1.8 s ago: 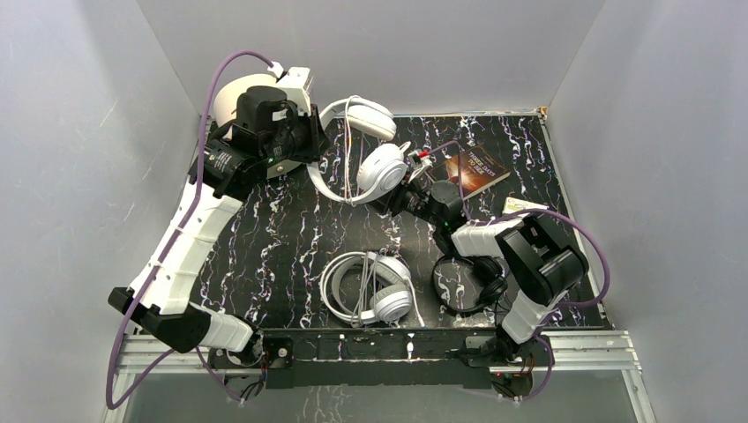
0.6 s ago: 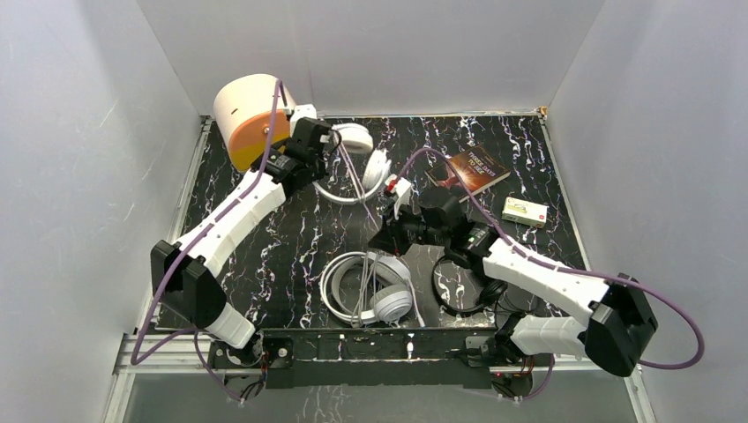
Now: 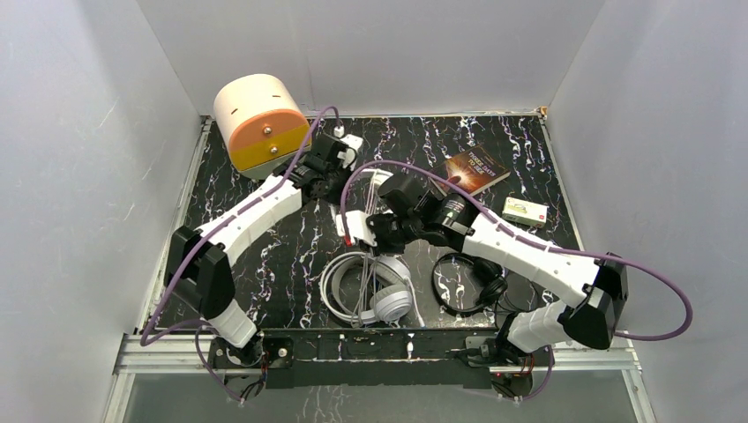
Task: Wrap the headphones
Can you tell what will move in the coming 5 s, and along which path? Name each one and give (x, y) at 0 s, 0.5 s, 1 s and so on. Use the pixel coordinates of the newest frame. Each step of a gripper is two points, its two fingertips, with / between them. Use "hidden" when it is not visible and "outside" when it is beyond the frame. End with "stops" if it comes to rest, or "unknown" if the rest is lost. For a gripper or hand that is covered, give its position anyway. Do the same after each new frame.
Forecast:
white headphones: (369, 203) (381, 227) (380, 227) (377, 219) (381, 210) stops
robot's left gripper: (344, 198)/(345, 199) (358, 211)/(359, 212) (358, 210)/(360, 211) (357, 210)/(358, 211) (356, 204)/(362, 207) (328, 200)/(353, 207) (351, 212)/(364, 213) (364, 212)/(370, 212) (363, 217)/(368, 217) (363, 213)/(369, 214) (369, 216)/(371, 216)
robot's right gripper: (367, 249)/(367, 247) (365, 228)/(364, 227) (373, 224)/(373, 223) (370, 212)/(370, 211) stops

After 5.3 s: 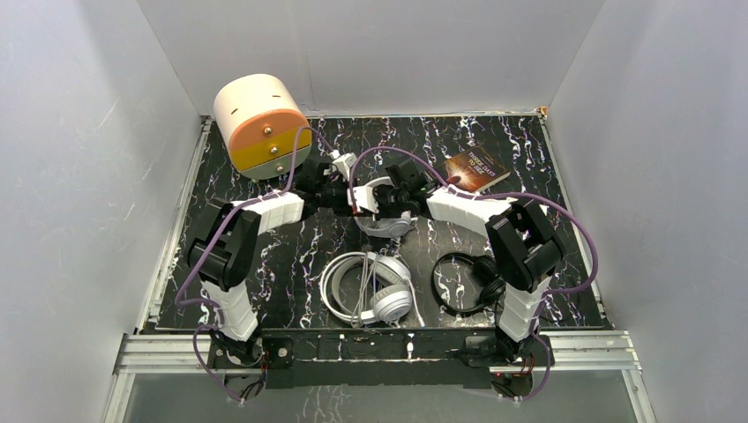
black headphones: (470, 284) (470, 284) (470, 284) (470, 284) (470, 284) (471, 283) (471, 279) (468, 271) (466, 265) (469, 266) (459, 238)
robot's left gripper: (371, 214)/(371, 214) (370, 216)/(370, 216) (370, 216)/(373, 215) (361, 206)/(373, 206) (341, 190)/(365, 191) (341, 194)/(364, 198) (342, 212)/(361, 219) (342, 218)/(361, 225) (340, 223)/(358, 229) (336, 224)/(356, 225) (394, 226)/(417, 222)
robot's right gripper: (373, 211)/(373, 210) (381, 205)/(387, 171) (387, 207)/(403, 176) (394, 204)/(416, 178) (419, 204)/(449, 192) (469, 251)/(499, 270) (469, 263)/(498, 281) (470, 227)/(499, 246) (432, 287)/(460, 286) (441, 268)/(441, 268) (425, 239)/(425, 239)

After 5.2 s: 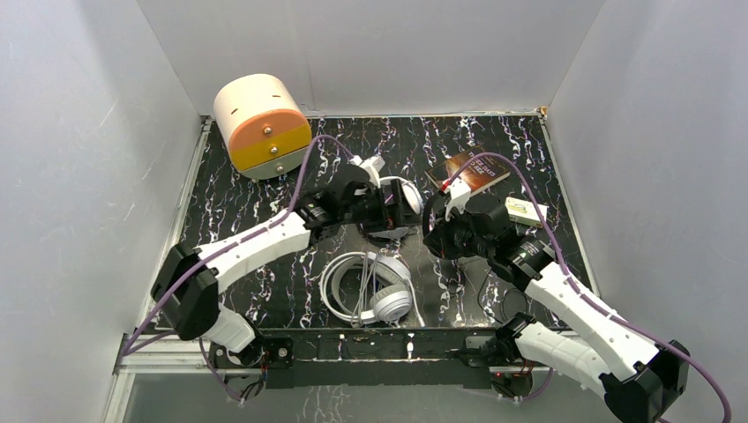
black headphones: (455, 227) (452, 226) (450, 224) (407, 171) (388, 143) (385, 136) (386, 132) (382, 126) (370, 112) (379, 133) (413, 197)
robot's left gripper: (396, 226)/(419, 222) (421, 225)/(437, 224) (430, 222)/(435, 221) (394, 176)/(398, 174) (356, 142)/(357, 139) (358, 140)/(358, 137) (357, 132)/(356, 129) (351, 134)/(348, 133) (329, 98)/(329, 98) (352, 140)/(352, 138) (398, 197)/(397, 197)
robot's right gripper: (425, 239)/(425, 239) (424, 241)/(424, 241) (419, 237)/(438, 226) (448, 175)/(488, 164) (457, 186)/(488, 182) (427, 222)/(439, 199) (405, 244)/(408, 222) (417, 210)/(417, 210) (461, 224)/(461, 224) (431, 205)/(431, 205) (432, 166)/(432, 166)

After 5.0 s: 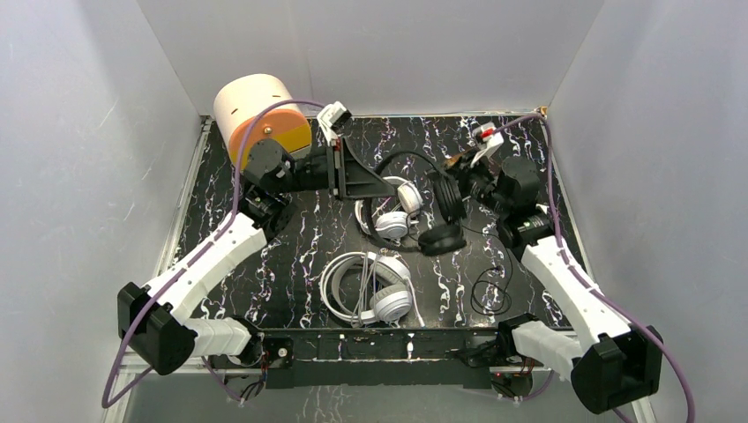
black headphones: (416, 203) (428, 232) (428, 238) (427, 234) (423, 174) (387, 100) (336, 112) (341, 162) (367, 198) (390, 232) (412, 182)
robot's left gripper: (395, 190)/(394, 189) (414, 223)/(413, 224) (411, 217)/(409, 219) (409, 214)/(408, 215) (403, 143)/(405, 145) (347, 98)/(354, 98) (304, 112)/(312, 112) (312, 153)/(319, 155) (365, 201)/(369, 205) (377, 198)/(379, 201) (389, 148)/(391, 149)
robot's right gripper: (429, 172)/(429, 172) (451, 148)/(451, 148) (474, 181)/(474, 181) (469, 186)/(469, 186) (434, 210)/(434, 210) (458, 228)/(458, 228) (481, 204)/(481, 204) (535, 167)/(535, 167) (499, 112)/(499, 112) (453, 145)/(453, 145) (407, 190)/(408, 188)

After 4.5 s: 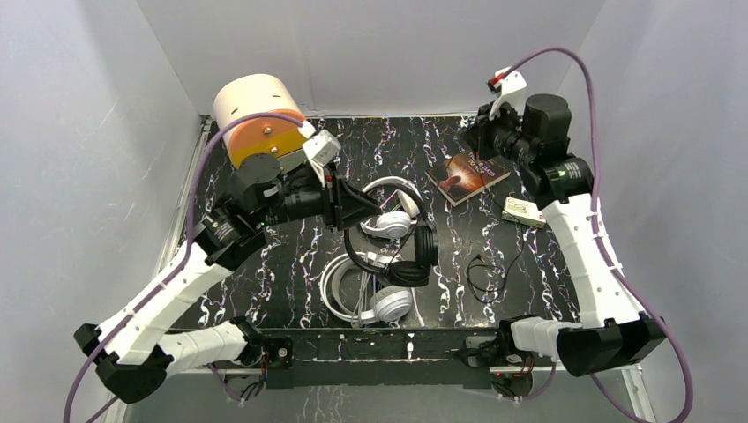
black headphones: (392, 234) (413, 178) (416, 145) (394, 111) (386, 95) (388, 129) (379, 174) (369, 219) (365, 228) (378, 153) (396, 120)
robot's left gripper: (378, 205)/(380, 208) (386, 157)/(388, 158) (387, 125)/(388, 125) (358, 95)/(360, 93) (344, 89)/(347, 87) (351, 130)/(352, 130) (354, 166)/(354, 166) (354, 191)/(354, 192) (364, 191)/(364, 191) (358, 131)/(358, 131) (361, 111)/(361, 111)
robot's right gripper: (462, 133)/(462, 133) (413, 185)/(414, 184) (400, 206)/(402, 202) (400, 256)/(400, 255) (411, 276)/(410, 274) (428, 223)/(428, 223) (411, 198)/(411, 198) (429, 169)/(429, 169) (414, 191)/(414, 190) (403, 215)/(403, 215) (404, 257)/(404, 257)

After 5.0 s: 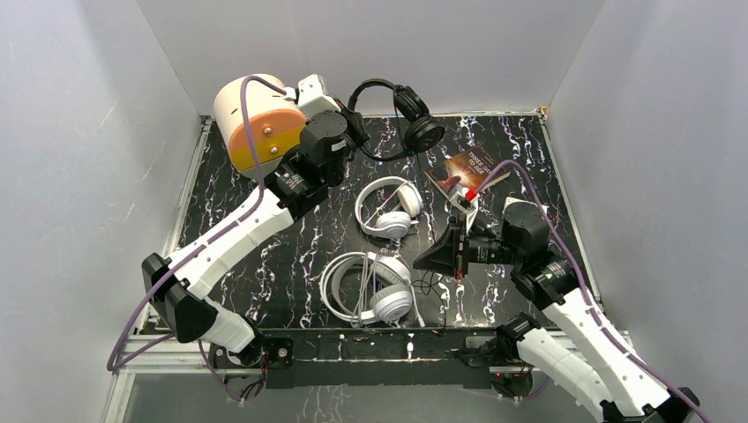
black headphones: (396, 119) (414, 164) (416, 198) (401, 222) (408, 214) (415, 152) (446, 111) (419, 116) (408, 202) (396, 237) (409, 211)
robot's left gripper: (354, 114)/(354, 114) (368, 130)/(368, 130) (366, 168)/(366, 168) (370, 184)/(370, 184) (401, 189)/(401, 189) (410, 124)/(410, 124) (415, 86)/(415, 86) (377, 103)/(377, 103) (386, 177)/(386, 177) (367, 187)/(367, 187) (407, 182)/(407, 182)
robot's right gripper: (412, 264)/(413, 264) (421, 243)/(422, 242) (444, 194)/(444, 194) (451, 181)/(452, 181) (424, 197)/(426, 196) (418, 205)/(419, 204) (416, 245)/(416, 245) (422, 264)/(422, 264) (436, 218)/(436, 218) (446, 205)/(446, 205) (431, 209)/(432, 208)

